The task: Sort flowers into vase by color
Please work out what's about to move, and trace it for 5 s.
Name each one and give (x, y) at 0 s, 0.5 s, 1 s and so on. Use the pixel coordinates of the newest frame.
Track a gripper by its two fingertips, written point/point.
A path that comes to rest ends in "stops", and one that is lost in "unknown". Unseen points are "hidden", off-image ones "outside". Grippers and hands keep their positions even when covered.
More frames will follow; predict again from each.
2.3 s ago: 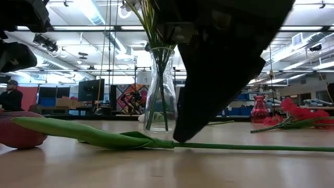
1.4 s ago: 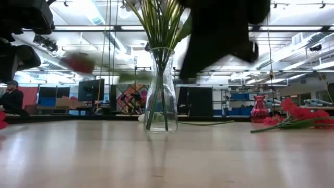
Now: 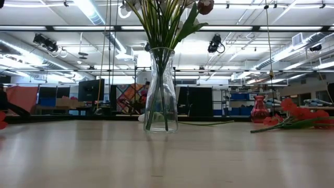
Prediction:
pink tulip: hidden hidden hidden (158, 8) (157, 11) (157, 17) (157, 22) (156, 31) (156, 40) stops
robot's left gripper: outside outside outside outside outside outside outside outside (133, 1)/outside outside outside
robot's right gripper: outside outside outside outside outside outside outside outside/(279, 2) (300, 26)/(304, 33) (295, 31)/(300, 38) (269, 14)/(272, 23)

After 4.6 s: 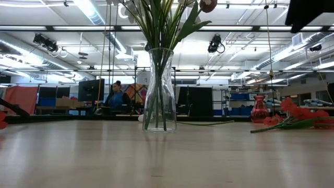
white tulip: (177, 121) (177, 121) (177, 121) (177, 121) (177, 121) (177, 121) (177, 121) (175, 101) (171, 48) (169, 33) (167, 29)
robot's left gripper: outside (63, 2)/outside (70, 46)/(76, 39) (82, 76)/(88, 73) (102, 86)/(106, 81) (106, 82)/(110, 76) (109, 85)/(113, 79) (118, 81)/(122, 74) (146, 44)/(148, 36) (164, 19)/(165, 12) (166, 15)/(167, 10)
robot's right gripper: (289, 27)/(294, 34) (260, 15)/(263, 24) (240, 43)/(245, 49) (216, 73)/(222, 77) (186, 91)/(191, 95) (171, 111)/(174, 112) (175, 124)/(178, 123) (177, 108)/(177, 108) (167, 39)/(167, 39) (164, 5)/(164, 5) outside

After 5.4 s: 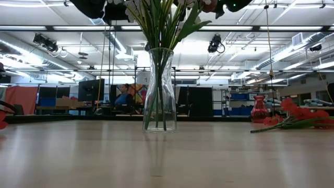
white tulip: (165, 26) (166, 26) (172, 28) (200, 34) (232, 44) (240, 56) (248, 68) (235, 73) (234, 78) stops
robot's left gripper: (170, 12)/(170, 9) (169, 21)/(169, 21) (168, 30)/(168, 28) (153, 45)/(155, 37) (150, 53)/(153, 46) (149, 54)/(153, 48) (148, 56)/(152, 50) (145, 60)/(149, 54) (143, 64)/(146, 58) (137, 68)/(140, 64) (137, 68)/(140, 64)
robot's right gripper: outside (168, 0)/(167, 6) (167, 11)/(167, 12) (196, 23)/(196, 23) (239, 38)/(239, 38) (246, 52)/(246, 52) (245, 64)/(252, 65) (259, 65)/(269, 68) (267, 79)/(281, 83) (274, 98)/(299, 102) (278, 123)/(304, 126)

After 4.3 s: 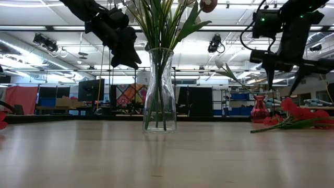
bunch of red flowers: (300, 118) (300, 118) (298, 117) (284, 108) (272, 85) (266, 67) (261, 48) (259, 51) (259, 58) (252, 66) (250, 67)
robot's left gripper: (138, 68)/(141, 63) (137, 68)/(140, 64) (135, 70)/(138, 66) (134, 71)/(137, 67) (137, 69)/(140, 64) (142, 65)/(145, 61) (149, 57)/(153, 52) (148, 58)/(153, 53) (146, 60)/(150, 56) (138, 68)/(142, 65) (133, 73)/(137, 70)
robot's right gripper: (270, 90)/(290, 94) (280, 113)/(308, 116) (282, 130)/(305, 132) (268, 117)/(270, 117) (258, 87)/(259, 88) (256, 52)/(257, 52) (257, 54)/(258, 54) (259, 59)/(260, 59) (257, 67)/(260, 66) (255, 85)/(263, 87) (255, 67)/(263, 70)

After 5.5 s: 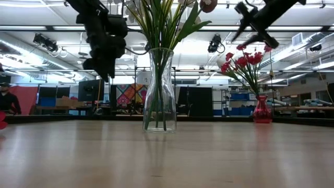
bunch of red flowers: (1, 121) (1, 121) (1, 121) (1, 121) (2, 121) (25, 113) (70, 96) (123, 58) (162, 31) (173, 23) (177, 22)
robot's left gripper: (107, 82)/(113, 78) (93, 70)/(104, 65) outside outside outside outside (37, 97)/(37, 97) (128, 55)/(128, 54) (155, 37)/(155, 37) (172, 27)/(172, 26) (174, 28)/(174, 26)
robot's right gripper: (232, 43)/(238, 50) (227, 33)/(232, 42) (234, 40)/(239, 49) (239, 44)/(245, 52) (239, 44)/(245, 52) (237, 43)/(243, 51) (237, 41)/(243, 50) (220, 34)/(225, 43) (186, 26)/(190, 38) (173, 13)/(177, 26) (175, 24)/(175, 25)

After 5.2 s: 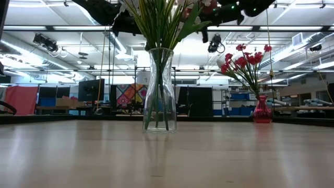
bunch of red flowers: (178, 22) (218, 27) (264, 30) (266, 36) (265, 42) (264, 50) (267, 55) (269, 60) (270, 65) stops
robot's left gripper: (172, 33)/(173, 28) (160, 50)/(163, 41) (160, 51)/(162, 43) (160, 53)/(163, 45) (159, 55)/(162, 47) (158, 57)/(161, 49) (157, 59)/(160, 52) (154, 62)/(158, 55) (154, 63)/(157, 55) (145, 68)/(147, 61) (141, 70)/(143, 64)
robot's right gripper: (178, 26)/(179, 26) (214, 26)/(215, 27) (262, 29)/(262, 29) (272, 34)/(273, 34) (262, 47)/(263, 47) (264, 51)/(273, 53) (260, 44)/(270, 46) (258, 49)/(266, 51) (249, 37)/(257, 42) (260, 45)/(270, 50) (306, 36)/(308, 45)

